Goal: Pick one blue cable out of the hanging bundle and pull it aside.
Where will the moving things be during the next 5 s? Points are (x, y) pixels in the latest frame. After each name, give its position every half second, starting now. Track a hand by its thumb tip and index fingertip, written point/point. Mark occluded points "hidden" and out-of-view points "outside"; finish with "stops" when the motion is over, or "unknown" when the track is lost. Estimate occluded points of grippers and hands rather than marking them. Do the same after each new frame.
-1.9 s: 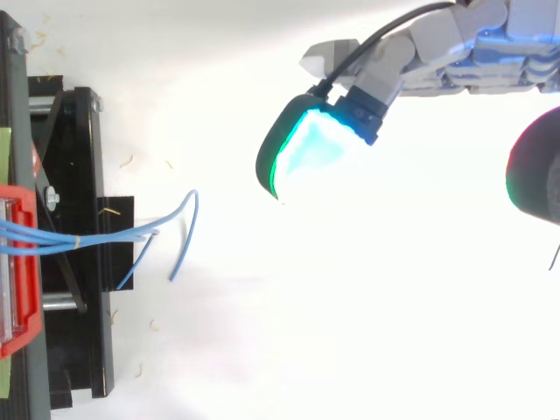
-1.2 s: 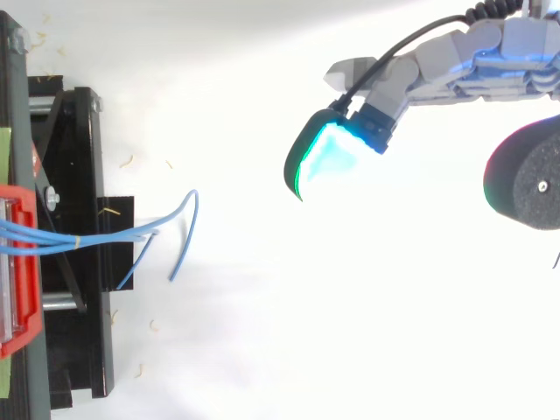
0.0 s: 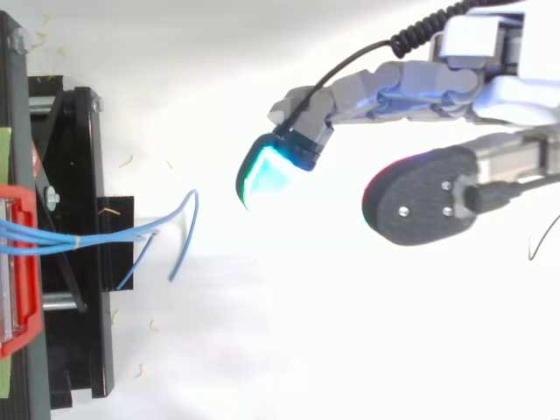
blue cable with yellow band: (124, 234) (124, 234) (124, 234) (124, 234) (122, 244) (121, 255) (123, 254) (123, 238) (121, 237) (119, 235) (116, 204)
plain blue cable: (96, 241) (96, 241) (96, 241) (96, 241) (95, 255) (95, 268) (96, 268) (101, 246) (100, 244) (99, 243) (98, 212)
plain blue cable: (77, 245) (77, 245) (77, 245) (77, 245) (80, 256) (82, 267) (84, 267) (86, 247) (86, 245) (86, 243) (88, 224)
robot hand with glowing fingertips: (360, 205)/(257, 203) (274, 164)/(200, 162) (202, 196)/(147, 195) (175, 220)/(115, 221) (164, 263)/(102, 253) (153, 305)/(88, 285) (145, 307)/(103, 289) (108, 277)/(90, 267) (100, 275)/(88, 266) (92, 273)/(86, 266) (85, 250)/(82, 241)

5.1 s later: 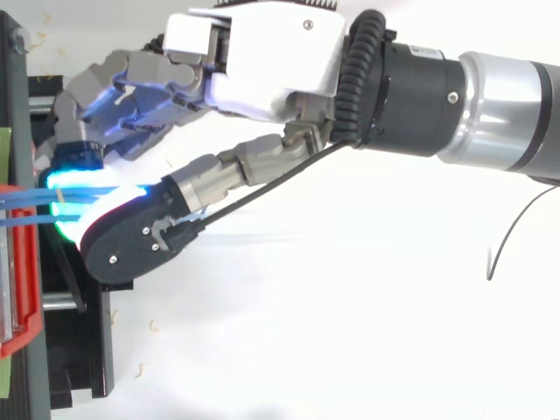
blue cable with yellow band: (115, 194) (110, 172) (113, 173) (124, 175) (136, 178) (134, 181) (134, 184) (135, 183) (136, 180) (133, 177) (131, 177)
plain blue cable: (98, 202) (98, 184) (105, 186) (115, 188) (125, 190) (124, 193) (124, 195) (118, 203) (108, 217) (98, 227) (95, 230)
plain blue cable: (88, 218) (88, 199) (92, 199) (101, 206) (111, 212) (84, 256) (65, 306) (73, 305) stops
robot hand with glowing fingertips: (84, 242)/(80, 233) (75, 198)/(82, 210) (70, 200)/(86, 206) (105, 218)/(106, 207) (141, 235)/(126, 208) (127, 219)/(129, 210) (120, 208)/(132, 208) (133, 224)/(137, 207) (147, 238)/(141, 204) (163, 252)/(145, 203) (143, 222)/(144, 200)

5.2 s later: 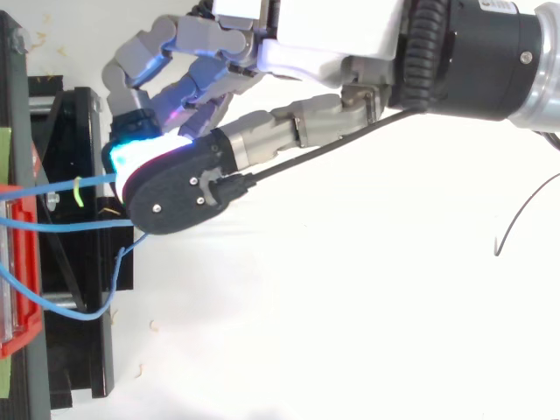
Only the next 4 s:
blue cable with yellow band: (131, 178) (138, 176) (137, 179) (140, 190) (145, 204) (146, 221) (138, 234) stops
robot hand with glowing fingertips: (125, 198)/(143, 198) (119, 193)/(146, 193) (125, 204)/(145, 200) (148, 217)/(164, 211) (175, 231)/(188, 222) (192, 245)/(202, 237) (183, 250)/(191, 245) stops

